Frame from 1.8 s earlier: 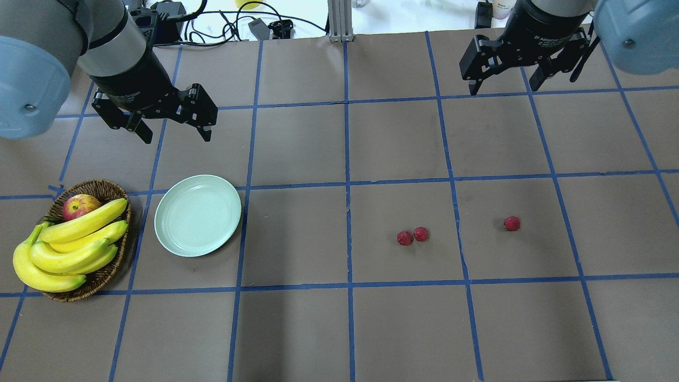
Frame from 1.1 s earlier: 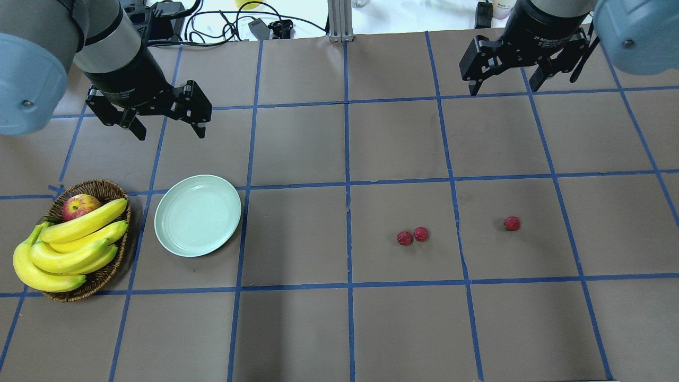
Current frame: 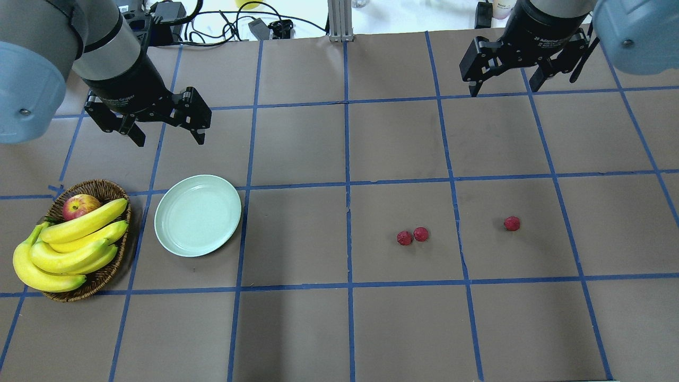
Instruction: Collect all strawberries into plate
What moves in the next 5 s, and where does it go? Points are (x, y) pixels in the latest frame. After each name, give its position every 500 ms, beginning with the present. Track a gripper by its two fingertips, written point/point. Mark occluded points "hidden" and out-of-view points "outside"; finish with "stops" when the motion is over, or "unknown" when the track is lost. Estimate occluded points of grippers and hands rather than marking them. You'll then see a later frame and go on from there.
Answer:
red strawberry: (512, 224) (512, 224) (512, 224) (512, 224) (512, 224) (513, 224) (516, 224) (515, 216) (476, 199) (408, 196) (354, 215)
robot's left gripper: (146, 142)/(200, 140) (149, 146)/(203, 144) (147, 152)/(201, 150) (147, 153)/(201, 151) (150, 160)/(203, 158) (153, 168)/(206, 166) (152, 166)/(204, 164) (155, 169)/(207, 168) (159, 163)/(209, 162) (161, 164)/(211, 163) (166, 175)/(215, 173)
robot's right gripper: (474, 92)/(529, 88) (473, 94)/(529, 90) (466, 137)/(516, 133) (479, 205)/(522, 200) (496, 226)/(536, 223) (494, 221)/(530, 220) (499, 224)/(525, 222) (508, 225)/(522, 224) (475, 191)/(490, 191) (395, 195)/(409, 196) (341, 218)/(355, 218)

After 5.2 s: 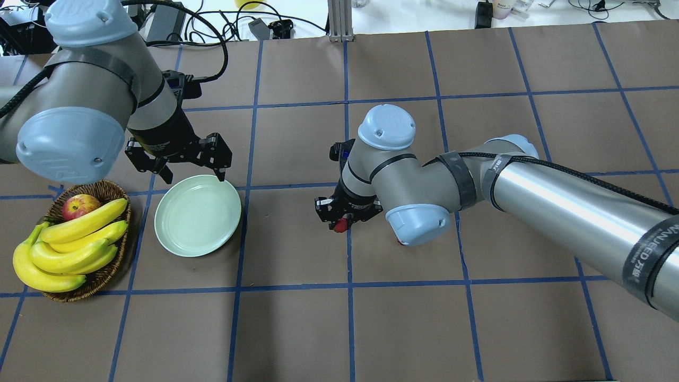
red strawberry: (341, 225) (332, 239) (317, 241) stops
robot's left gripper: (173, 180)/(221, 177) (183, 185)/(230, 181) (193, 185)/(238, 180) (249, 188)/(290, 181) (288, 214)/(326, 211) (299, 237)/(337, 238) (300, 239)/(337, 240) (300, 241)/(337, 242) (299, 239)/(337, 241) (301, 222)/(339, 224) (301, 218)/(339, 219)
robot's right gripper: (332, 226)/(346, 226) (324, 237)/(343, 237) (334, 222)/(373, 219) (383, 227)/(423, 219) (384, 239)/(421, 236) (377, 235)/(411, 234) (378, 236)/(410, 235) (385, 237)/(415, 234) (393, 239)/(414, 237) stops

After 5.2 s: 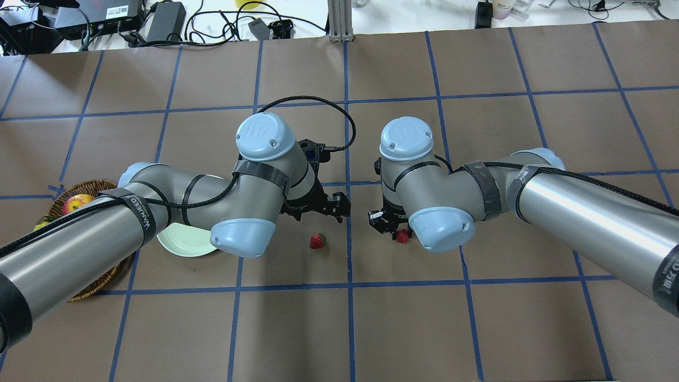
red strawberry: (402, 236) (402, 235) (401, 232) (404, 223) (409, 208) (415, 192) (421, 177) stops
robot's left gripper: (302, 217)/(340, 218) (302, 217)/(340, 219) (301, 217)/(339, 218) (301, 217)/(339, 219) (301, 218)/(339, 219) (301, 218)/(339, 219) (303, 219)/(338, 220) (316, 224)/(326, 225) (319, 227)/(322, 228) (300, 234)/(331, 236) (296, 240)/(333, 242)
robot's right gripper: (395, 237)/(408, 235) (395, 236)/(408, 235) (394, 234)/(408, 233) (393, 228)/(407, 227) (399, 207)/(413, 206) (406, 194)/(421, 193) (412, 172)/(429, 171) stops

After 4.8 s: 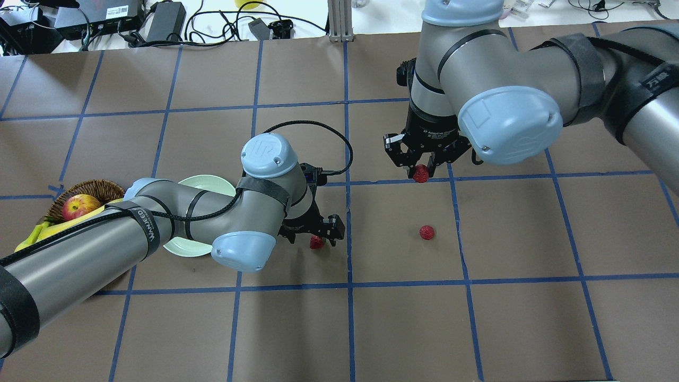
red strawberry: (317, 241) (316, 238) (315, 235) (288, 209) (222, 174) (183, 186) (177, 204) (187, 212) stops
red strawberry: (420, 174) (420, 175) (419, 175) (417, 176) (410, 180) (358, 186) (329, 204) (331, 223) (333, 229) stops
robot's left gripper: (295, 240)/(333, 242) (302, 241)/(330, 243) (310, 240)/(324, 240) (289, 209)/(304, 210) (221, 174)/(235, 174) (179, 188)/(192, 186) (172, 207)/(186, 205) (138, 187)/(176, 179) (106, 157)/(150, 147) (111, 150)/(157, 139) (184, 155)/(229, 147)
robot's right gripper: (411, 175)/(428, 174) (410, 175)/(427, 174) (409, 175)/(426, 175) (409, 176)/(426, 175) (404, 180)/(421, 179) (349, 186)/(364, 186) (320, 202)/(334, 202) (323, 223)/(337, 222) (319, 226)/(345, 225) (346, 205)/(386, 201) (405, 218)/(444, 212)

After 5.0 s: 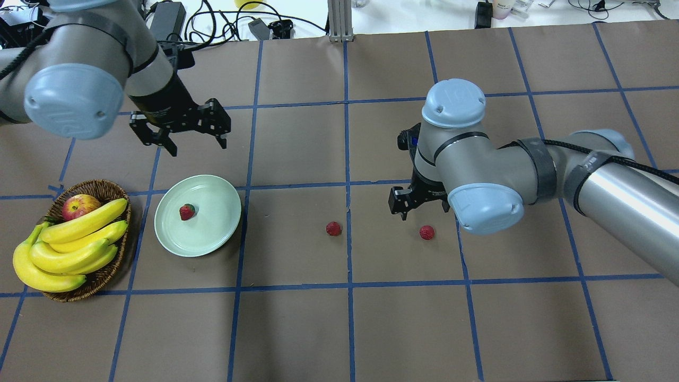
red strawberry: (333, 229) (333, 229) (333, 229) (333, 229) (333, 229) (330, 228) (304, 192) (246, 170) (207, 174) (197, 194) (207, 222)
red strawberry: (426, 232) (426, 232) (426, 232) (426, 232) (423, 229) (414, 214) (397, 207) (356, 206) (331, 212) (327, 220) (326, 224)
robot's left gripper: (176, 153)/(221, 146) (256, 179)/(296, 172) (297, 202)/(335, 199) (310, 224)/(347, 224) (314, 232)/(348, 233) (326, 232)/(340, 232) (311, 200)/(324, 200) (241, 166)/(254, 166) (191, 180)/(203, 180) (190, 202)/(202, 202) (180, 196)/(208, 197)
robot's right gripper: (402, 215)/(441, 208) (415, 233)/(451, 228) (404, 229)/(438, 228) (409, 234)/(437, 232) (416, 232)/(430, 232) (407, 215)/(421, 215) (390, 205)/(404, 206) (350, 205)/(364, 207) (315, 214)/(328, 215) (320, 222)/(334, 222) (321, 208)/(359, 208)

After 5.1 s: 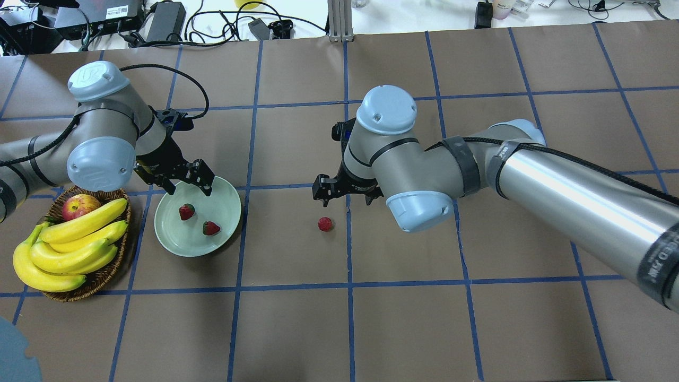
red strawberry: (326, 224) (326, 224) (326, 224) (326, 224) (326, 224) (326, 224) (320, 219) (294, 199) (268, 179) (232, 177) (189, 195)
robot's left gripper: (177, 192)/(208, 193) (206, 178)/(242, 172) (289, 188)/(328, 179) (318, 212)/(355, 207) (312, 219)/(347, 217) (313, 222)/(345, 220) (313, 225)/(343, 223) (323, 222)/(336, 221) (297, 189)/(311, 188) (204, 167)/(218, 167) (189, 197)/(201, 196)
robot's right gripper: (327, 203)/(366, 202) (395, 160)/(439, 155) (454, 111)/(504, 101) (474, 93)/(529, 83) (476, 98)/(534, 89) (479, 91)/(540, 83) (477, 81)/(539, 78) stops

